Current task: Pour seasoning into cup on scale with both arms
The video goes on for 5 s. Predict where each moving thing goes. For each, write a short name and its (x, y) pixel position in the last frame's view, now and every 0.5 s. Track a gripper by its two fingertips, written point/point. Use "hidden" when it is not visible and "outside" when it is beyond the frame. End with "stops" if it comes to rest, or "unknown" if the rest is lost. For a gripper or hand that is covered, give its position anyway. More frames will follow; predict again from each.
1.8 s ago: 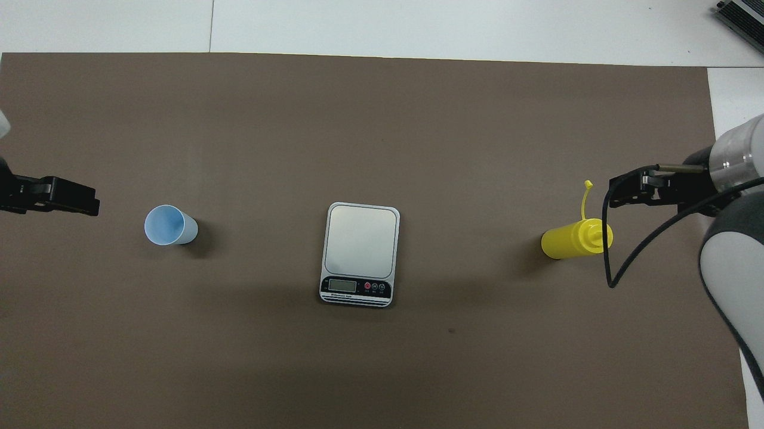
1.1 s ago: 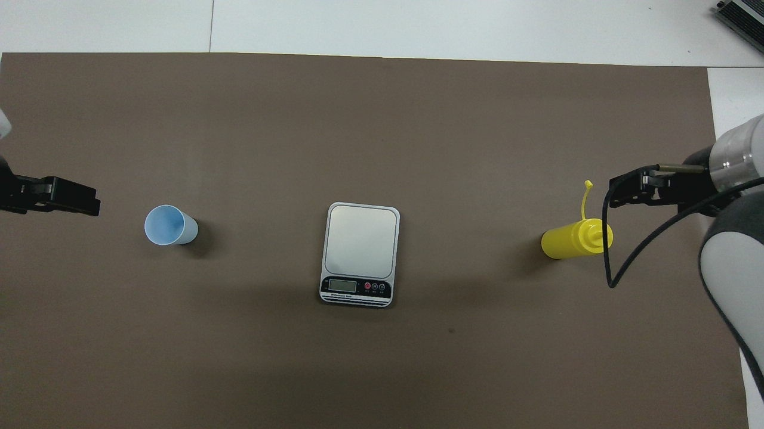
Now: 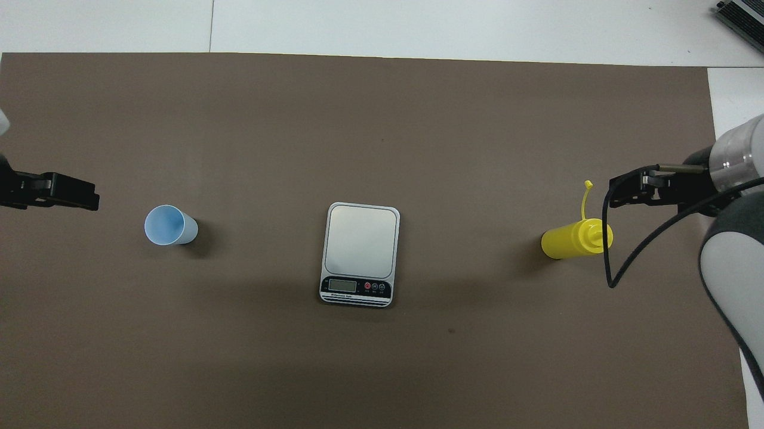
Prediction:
blue cup: (171, 225) (171, 225) (171, 225) (171, 225) (172, 225) (169, 209) (182, 186) (268, 188) (330, 205) (349, 218) (357, 233)
robot's left gripper: (96, 200)/(29, 199) (128, 206)/(73, 209) (151, 215)/(104, 221) (166, 221)/(122, 230) (164, 227)/(143, 231) (151, 220)/(150, 221) (157, 184)/(156, 184) (263, 196)/(262, 196) (325, 210)/(324, 211) (340, 223)/(339, 224) (345, 236)/(343, 236)

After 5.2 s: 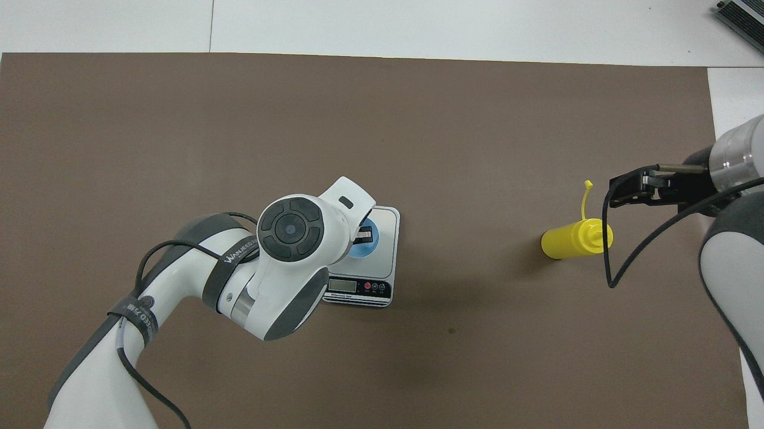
robot's left gripper: (345, 237)/(343, 238) (352, 231)/(332, 233) (325, 193)/(273, 197) (208, 182)/(147, 178) (122, 192)/(59, 187) (97, 194)/(28, 185) (96, 200)/(27, 191) (88, 199)/(19, 192) (85, 199)/(17, 193) (89, 205)/(21, 202) (90, 205)/(22, 201)
robot's right gripper: (678, 207)/(614, 200) (678, 207)/(614, 200) (678, 207)/(614, 200) (678, 207)/(614, 200) (678, 207)/(614, 200) (678, 207)/(614, 200) (678, 207)/(614, 200) (696, 202)/(633, 185) (692, 219)/(659, 177) (669, 231)/(654, 183) (627, 234)/(625, 188)

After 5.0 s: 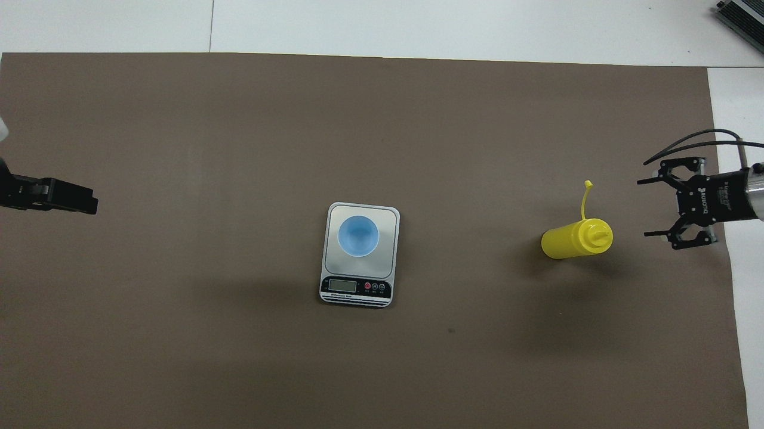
yellow squeeze bottle: (575, 240) (573, 238) (568, 238) (557, 234) (536, 235) (496, 214) (460, 197) (440, 188) (422, 180) stops
robot's right gripper: (629, 233)/(626, 188) (600, 248)/(599, 203) (570, 256)/(572, 212) (550, 252)/(548, 218) (524, 247)/(517, 218) (496, 226)/(491, 201) (481, 204)/(471, 179) (458, 188)/(442, 168) (429, 194)/(412, 175) stops

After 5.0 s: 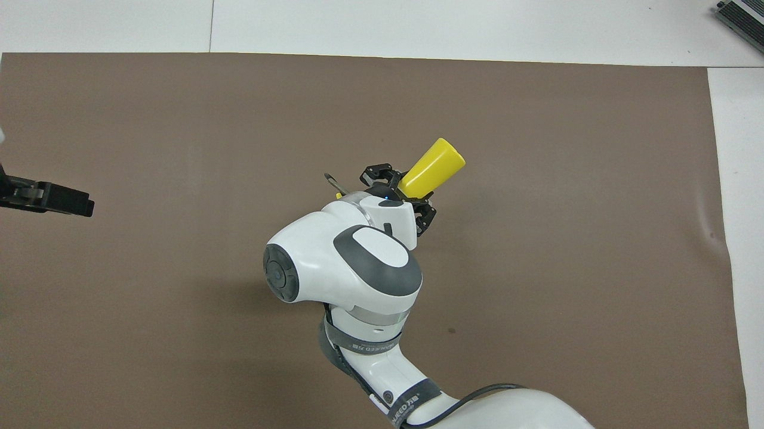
yellow squeeze bottle: (420, 180) (419, 182) (435, 180) (427, 193) (455, 179) (526, 192) (577, 209) (576, 226) (583, 231) stops
robot's right gripper: (429, 193)/(410, 174) (427, 193)/(409, 174) (438, 197)/(424, 173) (450, 204)/(441, 176) (507, 184)/(504, 152) (569, 203)/(570, 175) (562, 227)/(564, 202) (562, 245)/(564, 218) (611, 255)/(615, 209) (656, 245)/(636, 199) (644, 235)/(603, 200)

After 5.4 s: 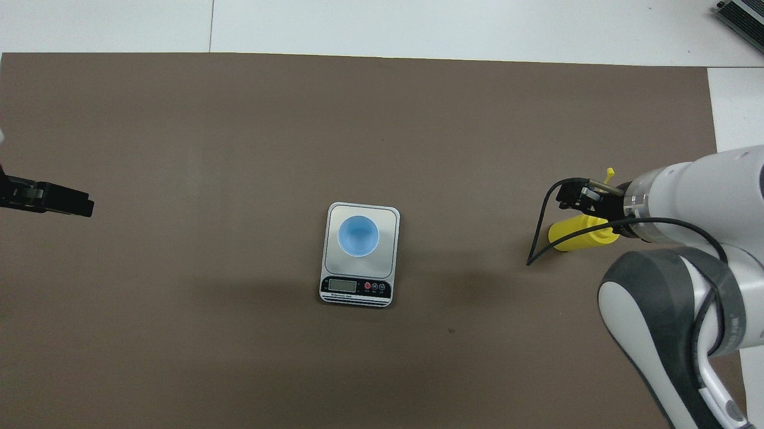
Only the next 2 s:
robot's right gripper: (614, 225)/(565, 203) (640, 193)/(579, 188) (667, 185)/(602, 179) (695, 207)/(629, 198) (677, 213)/(614, 207)

